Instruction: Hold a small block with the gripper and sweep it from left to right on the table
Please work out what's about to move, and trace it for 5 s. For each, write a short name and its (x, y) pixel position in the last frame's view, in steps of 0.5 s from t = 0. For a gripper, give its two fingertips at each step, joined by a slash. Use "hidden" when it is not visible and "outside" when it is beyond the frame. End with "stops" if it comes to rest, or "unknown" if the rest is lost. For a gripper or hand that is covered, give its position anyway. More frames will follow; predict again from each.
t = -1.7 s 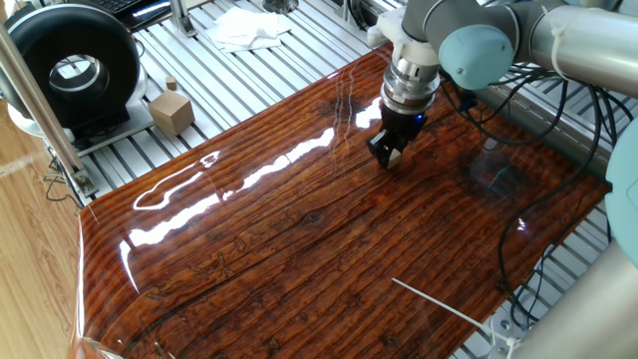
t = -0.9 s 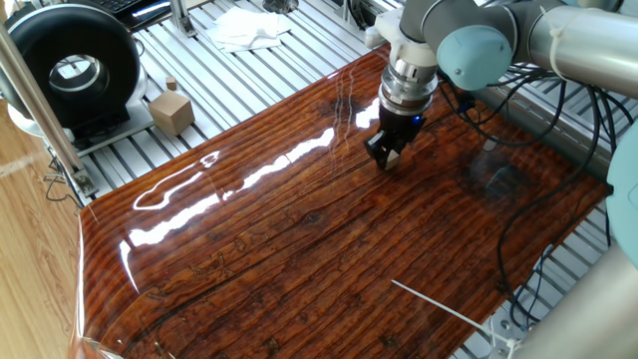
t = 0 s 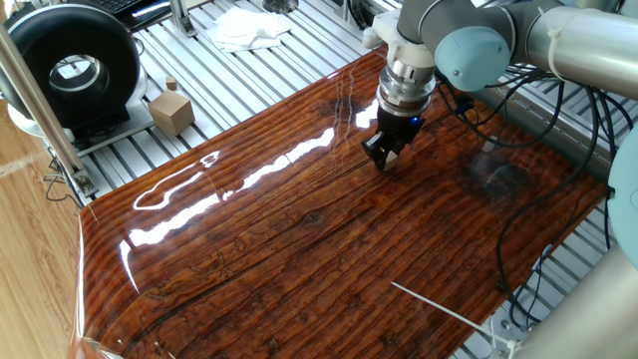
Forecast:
small wooden block: (388, 161) (387, 162) (385, 163) (384, 164) (383, 165) (381, 166) (380, 167) (379, 169) stops
gripper: (378, 165)/(378, 165) (376, 167)/(376, 167) (374, 168)/(375, 168) (373, 169)/(373, 169) (371, 170)/(371, 170) (370, 171)/(370, 171) (368, 172)/(369, 172) (368, 174)/(368, 173) stops

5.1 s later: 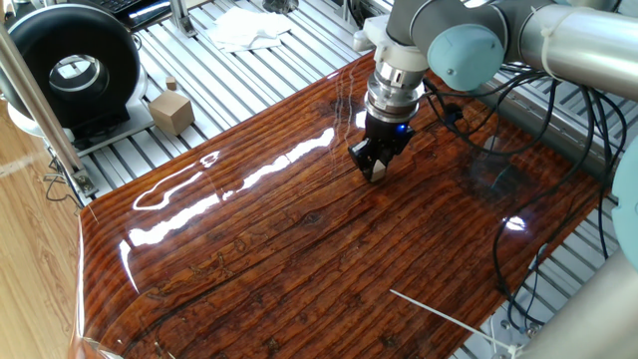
small wooden block: (376, 171) (375, 172) (373, 172) (372, 173) (371, 174) (367, 176) (360, 180) (355, 182) (349, 186) (340, 181) (338, 176)
gripper: (363, 176)/(364, 176) (362, 177)/(362, 177) (362, 177)/(362, 177) (361, 178)/(361, 178) (358, 179)/(359, 179) (356, 180)/(357, 180) (352, 183)/(353, 183) (348, 186)/(349, 186) (340, 194)/(340, 193) (337, 186)/(337, 186) (336, 180)/(336, 180)

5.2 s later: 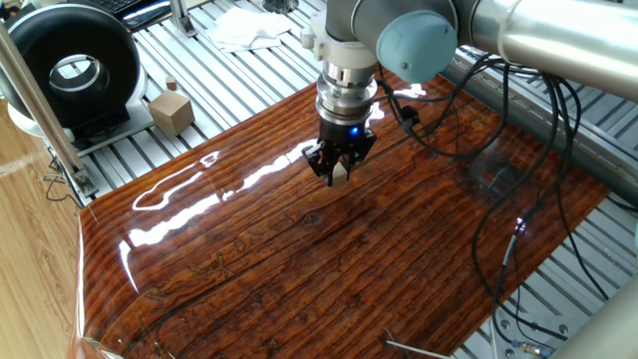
small wooden block: (338, 175) (343, 175) (349, 181) (356, 185) (363, 185) stops
gripper: (336, 178)/(336, 178) (341, 178)/(341, 178) (347, 185)/(347, 184) (355, 188)/(355, 188) (361, 185)/(362, 185) (364, 184)/(365, 184) (364, 188)/(364, 187) (363, 189)/(363, 189) (361, 190)/(361, 190) (360, 188)/(369, 182) (358, 189)/(368, 182)

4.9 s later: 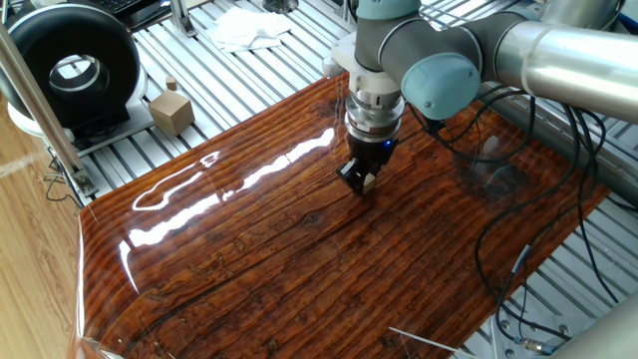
gripper: (359, 188)/(369, 181) (357, 191)/(369, 182) (355, 193)/(369, 183) (355, 194)/(369, 184) (357, 194)/(371, 184) (358, 192)/(371, 183) (365, 188)/(365, 187) (364, 189)/(364, 188) (362, 189)/(363, 189) stops

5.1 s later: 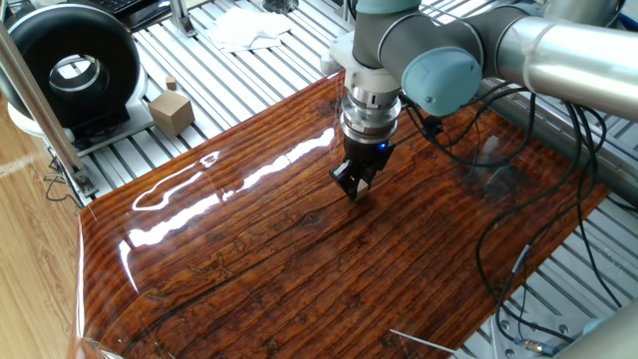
small wooden block: (359, 188) (357, 188) (356, 189) (355, 190) (354, 190) (353, 191) (352, 192) (349, 194) (343, 198) (338, 199) (335, 199)
gripper: (357, 190)/(357, 190) (354, 191)/(354, 191) (353, 192)/(353, 192) (352, 192)/(352, 192) (350, 193)/(351, 193) (348, 194)/(349, 194) (346, 195)/(347, 195) (344, 197)/(344, 197) (339, 200)/(339, 199) stops

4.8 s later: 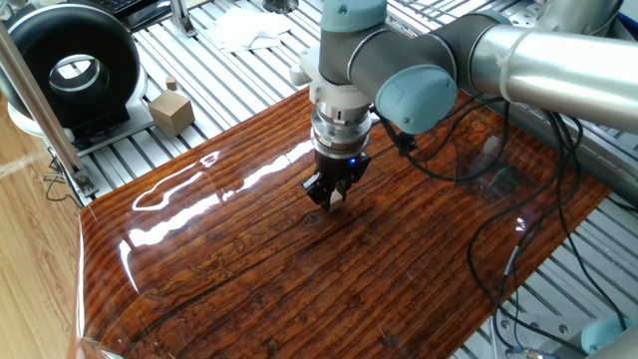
gripper: (333, 201)/(333, 201) (336, 198)/(336, 198) (338, 197)/(339, 197) (340, 195)/(341, 195) (339, 197)/(339, 197) (339, 197)/(339, 197) (344, 193)/(345, 193) (341, 194)/(341, 194) stops

